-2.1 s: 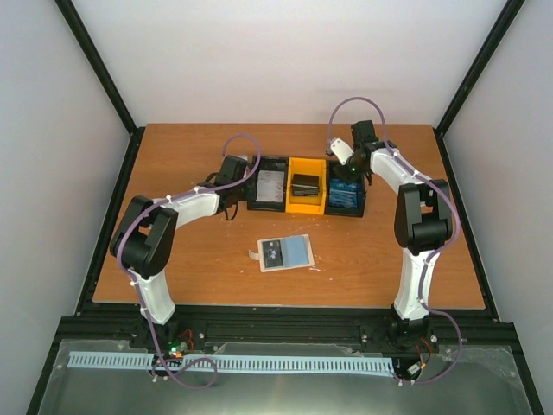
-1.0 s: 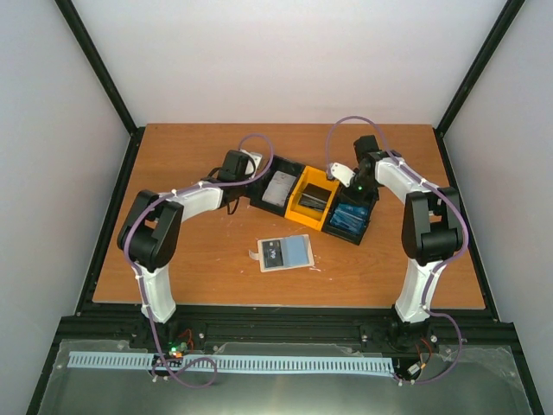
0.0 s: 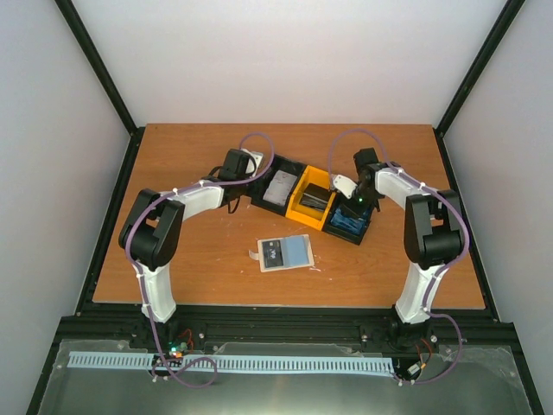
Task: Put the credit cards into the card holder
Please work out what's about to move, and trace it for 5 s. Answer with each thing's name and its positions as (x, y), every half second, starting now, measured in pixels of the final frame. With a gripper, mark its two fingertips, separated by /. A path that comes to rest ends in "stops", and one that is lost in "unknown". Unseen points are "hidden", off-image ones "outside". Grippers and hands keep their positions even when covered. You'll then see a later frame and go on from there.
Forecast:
blue credit card: (350, 215) (350, 215) (350, 216) (350, 216) (350, 216) (350, 216) (351, 214) (353, 210) (353, 208) stops
robot's left gripper: (259, 182)/(262, 183) (259, 182)/(262, 183) (259, 182)/(262, 183) (260, 182)/(263, 183) (260, 182)/(263, 183) (260, 182)/(263, 183) (260, 182)/(263, 183) (260, 182)/(263, 183) (260, 181)/(263, 182) (260, 181)/(263, 182) (257, 181)/(273, 185)
robot's right gripper: (343, 215)/(350, 206) (345, 212)/(352, 203) (348, 210)/(353, 203) (346, 207)/(353, 199) (346, 210)/(352, 203) (347, 209)/(353, 202) (350, 207)/(354, 203) (354, 193)/(358, 189) (356, 193)/(360, 188) (362, 194)/(362, 193) (361, 173)/(361, 173)

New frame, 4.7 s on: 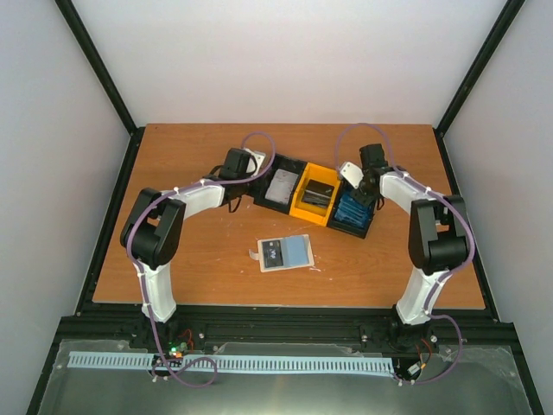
blue credit card: (354, 207) (355, 203) (296, 173) (269, 203) (264, 211) (276, 245) (276, 251) (277, 251) stops
robot's left gripper: (260, 181)/(267, 183) (251, 171)/(273, 175) (247, 189)/(267, 190) (261, 212)/(264, 213) (263, 214)/(264, 214) (278, 251)/(278, 251) (279, 251)/(279, 251) (282, 250)/(282, 250) stops
robot's right gripper: (360, 192)/(361, 191) (356, 165)/(356, 165) (298, 176)/(298, 176) (270, 206)/(270, 206) (268, 219)/(271, 219) (304, 244)/(316, 243) (308, 256)/(319, 254) (310, 253)/(314, 253) (311, 253)/(313, 252) (308, 251)/(317, 250) (311, 245)/(320, 243)

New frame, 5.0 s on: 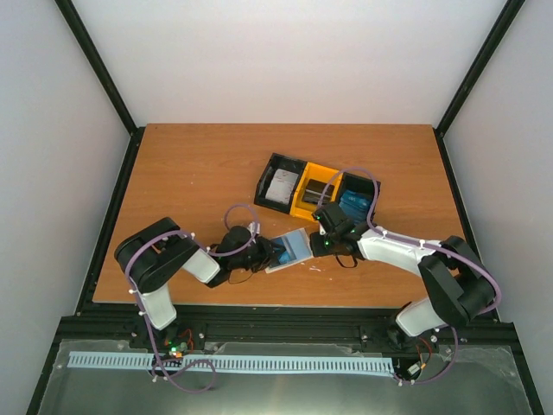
beige card holder with clear sleeves: (286, 251) (285, 250) (282, 252) (279, 254) (276, 255) (269, 258) (262, 262) (265, 259) (266, 257) (259, 259) (256, 261)
blue credit card: (282, 252) (283, 249) (280, 251) (276, 253) (273, 254) (266, 258) (259, 261) (262, 258) (263, 255) (256, 257) (253, 259)
robot's left gripper: (283, 252)/(285, 249) (285, 250)/(293, 243) (281, 250)/(295, 240) (275, 254)/(291, 242) (271, 256)/(286, 245) (265, 259)/(280, 248) (257, 262)/(270, 252) (266, 255)/(276, 250) (264, 254)/(277, 248) (255, 258)/(272, 250) (256, 255)/(269, 250)
robot's right gripper: (311, 244)/(320, 243) (304, 250)/(312, 248) (304, 249)/(311, 248) (303, 250)/(310, 249) (299, 251)/(305, 250) (296, 253)/(302, 252) (290, 253)/(296, 252) (288, 254)/(294, 253) (290, 253)/(293, 253) (290, 253)/(293, 253) (280, 253)/(286, 251)

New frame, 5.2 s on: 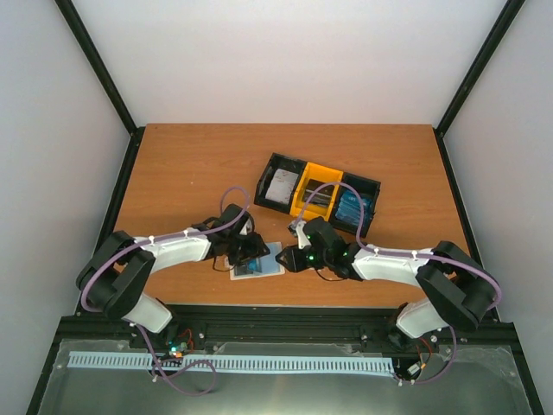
blue credit card: (253, 259) (252, 260) (252, 261) (255, 260) (264, 258) stops
robot's left gripper: (256, 257)/(269, 252) (249, 261)/(264, 254) (243, 265)/(258, 258) (246, 263)/(259, 258) (256, 261)/(268, 257) (254, 258)/(271, 253) (238, 255)/(254, 250) (232, 261)/(246, 257) (235, 261)/(246, 257) stops
robot's right gripper: (276, 258)/(283, 256) (276, 258)/(283, 256) (277, 259)/(284, 256) (278, 262)/(285, 260) (277, 263)/(283, 261) (278, 259)/(285, 257) (272, 255)/(278, 254) (269, 259)/(274, 258) (264, 259)/(269, 258) (257, 259)/(264, 259) (259, 260)/(262, 260)

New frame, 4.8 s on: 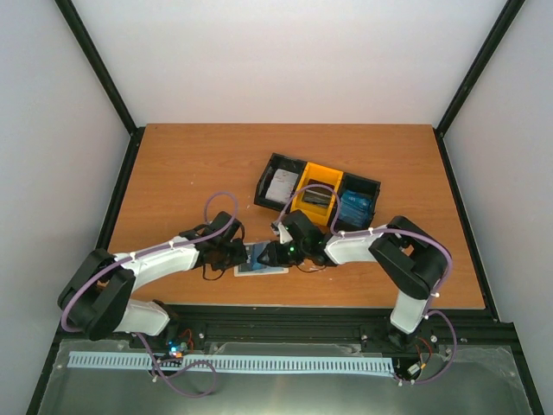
blue credit card: (260, 256) (265, 254) (265, 253) (261, 252) (255, 255) (249, 257) stops
robot's left gripper: (237, 260)/(247, 257) (238, 260)/(247, 257) (239, 260)/(248, 256) (238, 260)/(248, 256) (231, 254)/(241, 250) (218, 237)/(234, 229) (216, 219)/(244, 211) (227, 204)/(252, 195) (238, 192)/(256, 186) (248, 195)/(261, 191) (257, 194)/(263, 192)
robot's right gripper: (258, 260)/(264, 261) (265, 256)/(265, 256) (267, 256)/(274, 257) (255, 254)/(263, 254) (247, 257)/(253, 257) (250, 237)/(257, 236) (285, 160)/(297, 156) (277, 168)/(288, 159) (273, 179)/(281, 171) (276, 185)/(283, 176) (276, 188)/(283, 179)

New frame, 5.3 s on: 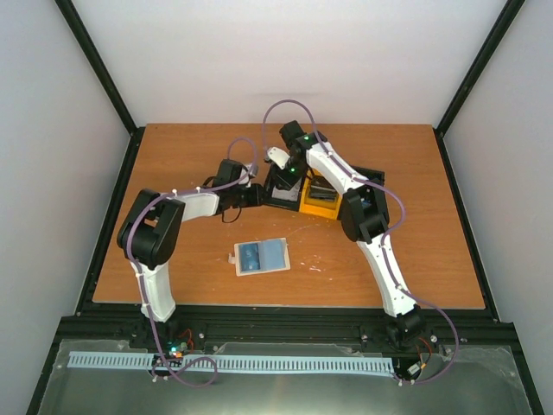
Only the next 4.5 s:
robot's left gripper: (264, 197)/(269, 196) (268, 206)/(272, 205) (268, 206)/(272, 206) (268, 206)/(272, 206) (268, 205)/(271, 205) (267, 205)/(271, 205) (267, 206)/(270, 205) (257, 203)/(268, 202) (266, 164)/(283, 173) (282, 171)/(290, 178)
robot's right gripper: (277, 189)/(285, 180) (279, 198)/(284, 188) (279, 200)/(285, 188) (279, 202)/(286, 187) (282, 200)/(288, 185) (282, 203)/(287, 188) (281, 205)/(284, 195) (285, 175)/(296, 167) (314, 185)/(331, 188) (346, 206)/(361, 214)

